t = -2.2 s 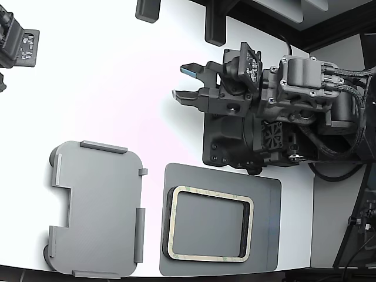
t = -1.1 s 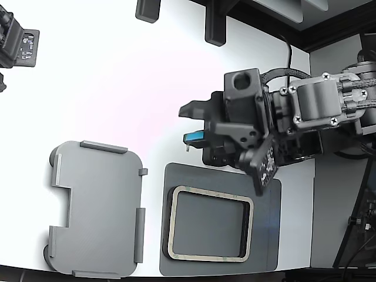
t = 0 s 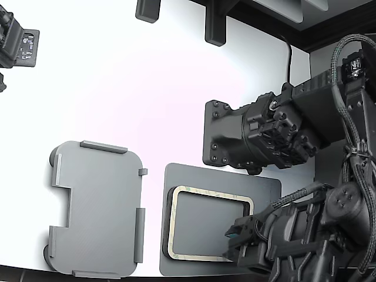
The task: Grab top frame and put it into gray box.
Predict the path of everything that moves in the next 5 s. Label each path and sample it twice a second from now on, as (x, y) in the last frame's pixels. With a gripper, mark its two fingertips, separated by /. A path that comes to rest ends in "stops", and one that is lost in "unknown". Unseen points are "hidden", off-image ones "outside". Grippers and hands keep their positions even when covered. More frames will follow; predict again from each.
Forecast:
rectangular frame with beige adhesive backing: (211, 225) (211, 225) (211, 225) (211, 225) (211, 225) (211, 225) (211, 225) (212, 224) (215, 227) (218, 242) (222, 257)
black robot gripper: (226, 234)/(223, 255) (231, 239)/(230, 260) (232, 247)/(231, 267) (228, 251)/(227, 269) (226, 251)/(224, 267) (224, 251)/(223, 266) (224, 253)/(223, 266) (224, 254)/(223, 264) (224, 257)/(222, 263) (217, 255)/(215, 255) (210, 253)/(207, 246)

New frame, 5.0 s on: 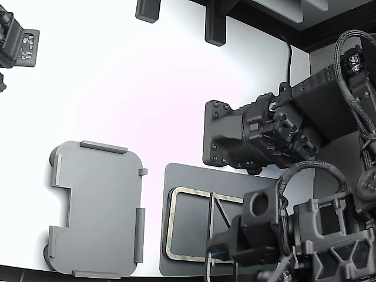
rectangular frame with beige adhesive backing: (222, 257) (179, 266) (120, 241) (105, 214) (103, 214) (102, 214) (101, 212) (102, 209) stops
black robot gripper: (210, 253)/(207, 246) (176, 204)/(176, 211) (142, 191)/(139, 198) (140, 189)/(139, 193) (139, 190)/(137, 194) (138, 191)/(136, 195) (137, 190)/(135, 194) (137, 187)/(135, 192) stops

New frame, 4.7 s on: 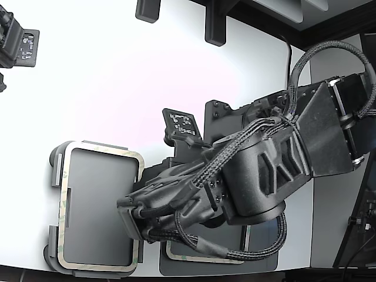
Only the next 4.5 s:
black robot gripper: (135, 185)/(133, 190) (134, 186)/(132, 190) (133, 187)/(131, 192) (134, 187)/(130, 193) (134, 186)/(130, 194) (129, 177)/(121, 185) (120, 161)/(108, 171) (126, 112)/(110, 129) (165, 69)/(156, 94) (178, 68)/(172, 94)

